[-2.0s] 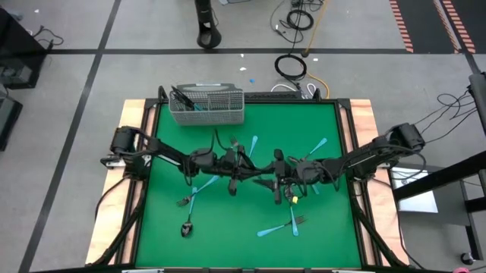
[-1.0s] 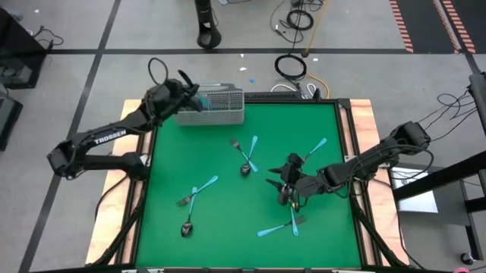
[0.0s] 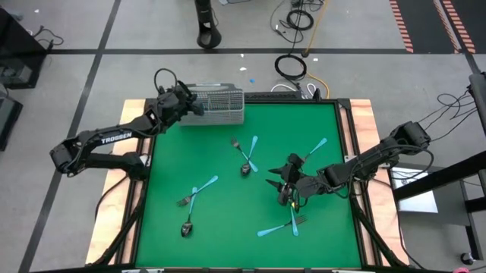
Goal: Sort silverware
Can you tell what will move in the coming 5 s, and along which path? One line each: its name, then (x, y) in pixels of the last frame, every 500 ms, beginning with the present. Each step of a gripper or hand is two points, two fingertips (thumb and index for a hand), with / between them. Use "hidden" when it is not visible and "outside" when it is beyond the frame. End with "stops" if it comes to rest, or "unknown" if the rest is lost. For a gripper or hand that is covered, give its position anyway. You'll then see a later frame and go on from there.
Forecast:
robot's left gripper: (196, 94)/(197, 94) (200, 97)/(202, 97) (198, 88)/(204, 91) (167, 75)/(174, 79) (210, 125)/(212, 134) (225, 165)/(226, 174) (231, 172)/(232, 182) (195, 179)/(198, 187) (198, 185)/(201, 193) stops
robot's right gripper: (266, 179)/(269, 171) (265, 179)/(269, 171) (266, 179)/(269, 171) (265, 178)/(269, 171) (262, 186)/(264, 179) (271, 205)/(272, 198) (282, 205)/(285, 197) (283, 202)/(287, 194) stops

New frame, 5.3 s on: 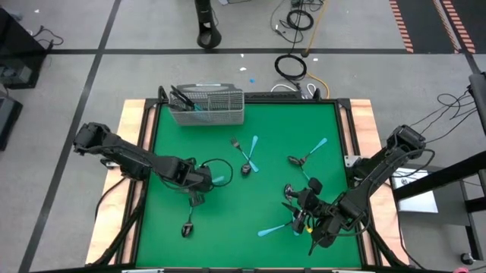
blue-handled fork: (202, 185) (209, 171) (197, 121) (201, 108) (205, 99) (209, 101) stops
robot's left gripper: (203, 185)/(203, 185) (213, 174)/(213, 175) (193, 121)/(193, 121) (198, 89)/(198, 89) (202, 94)/(202, 94) (205, 94)/(201, 98) (207, 91)/(203, 95) (210, 99)/(211, 106) (223, 152)/(223, 159) (228, 164)/(226, 170) (252, 151)/(250, 158)
robot's right gripper: (282, 202)/(286, 194) (282, 202)/(286, 194) (282, 202)/(286, 194) (283, 201)/(287, 192) (285, 202)/(288, 194) (285, 202)/(288, 194) (285, 202)/(288, 194) (275, 204)/(278, 195) (267, 200)/(271, 192) stops

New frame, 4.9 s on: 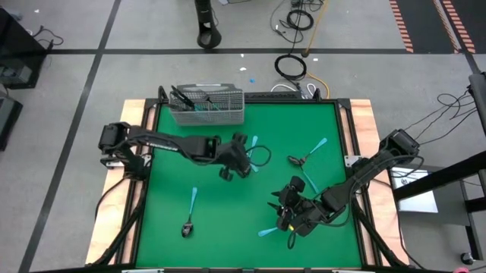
blue-handled fork: (245, 155) (245, 155) (245, 155) (245, 155) (245, 155) (242, 156) (237, 142) (229, 126) (220, 111) (210, 95) (208, 92)
robot's left gripper: (248, 153)/(246, 159) (250, 149)/(246, 154) (247, 143)/(242, 147) (242, 149)/(237, 153) (244, 150)/(239, 153) (238, 152)/(237, 153) (230, 143)/(230, 144) (228, 122)/(228, 122) (212, 92)/(212, 92) (199, 79)/(199, 79) (200, 92)/(199, 92)

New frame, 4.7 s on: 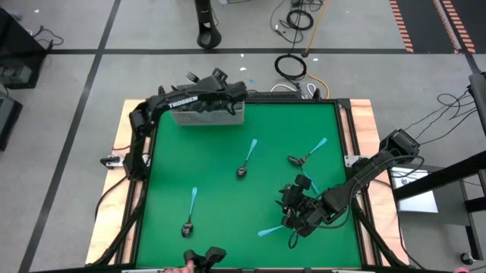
blue-handled fork: (207, 89) (208, 94) (210, 99) (212, 102) hidden hidden (212, 102) stops
operator's hand: (191, 270)/(190, 261) (196, 270)/(196, 261) (200, 271)/(200, 262) outside outside outside outside outside outside outside outside
robot's left gripper: (203, 84)/(203, 85) (202, 93)/(202, 93) (208, 93)/(204, 97) (215, 87)/(212, 95) (227, 116)/(226, 125) (239, 148)/(237, 157) (257, 179)/(255, 188) (279, 202)/(278, 211) (290, 215)/(290, 224) (287, 216)/(289, 225) (283, 219)/(285, 226)
robot's right gripper: (276, 200)/(279, 192) (277, 200)/(280, 192) (277, 200)/(280, 192) (276, 200)/(279, 192) (271, 199)/(275, 191) (297, 170)/(303, 162) (317, 147)/(322, 140) (328, 152)/(328, 152) (322, 164)/(322, 164) stops

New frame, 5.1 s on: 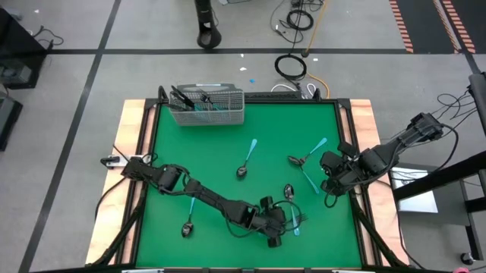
blue-handled fork: (283, 224) (279, 225) (264, 202) (259, 192) (254, 182) (248, 166) (228, 115) (217, 88) (218, 86) stops
blue-handled spoon: (292, 209) (290, 209) (278, 199) stops
robot's left gripper: (282, 219)/(284, 225) (278, 222)/(278, 223) (262, 208)/(262, 208) (239, 206)/(239, 207) (239, 199)/(239, 200) (247, 164)/(247, 165) (233, 108)/(233, 108) (219, 87)/(220, 87) (214, 81)/(214, 82) (214, 81)/(215, 81) (219, 80)/(219, 81)
robot's right gripper: (323, 167)/(323, 167) (323, 167)/(323, 167) (321, 168)/(321, 168) (321, 168)/(321, 168) (321, 169)/(321, 169) (321, 171)/(321, 171) (313, 172)/(313, 172) stops

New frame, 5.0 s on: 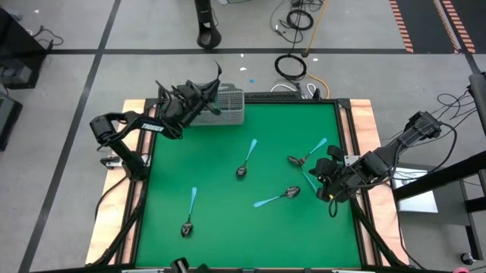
blue-handled fork: (216, 83) (219, 83) (221, 86) (242, 150) (245, 199) (248, 202) (247, 202) (246, 199) (244, 191) stops
robot's left gripper: (219, 80)/(219, 81) (221, 84)/(221, 84) (222, 86)/(223, 86) (241, 150)/(241, 150) (242, 199)/(241, 199) (242, 203)/(242, 204) (243, 204)/(242, 205) (244, 203)/(243, 204) (250, 194)/(250, 194) (250, 192)/(250, 192) (249, 186)/(249, 186)
robot's right gripper: (309, 172)/(309, 172) (309, 172)/(309, 172) (309, 172)/(309, 172) (288, 176)/(288, 176) (267, 200)/(266, 189) (259, 207)/(255, 191) (253, 211)/(246, 195) (245, 205)/(245, 205) (239, 187)/(239, 187) (239, 188)/(239, 185) (258, 184)/(257, 170)

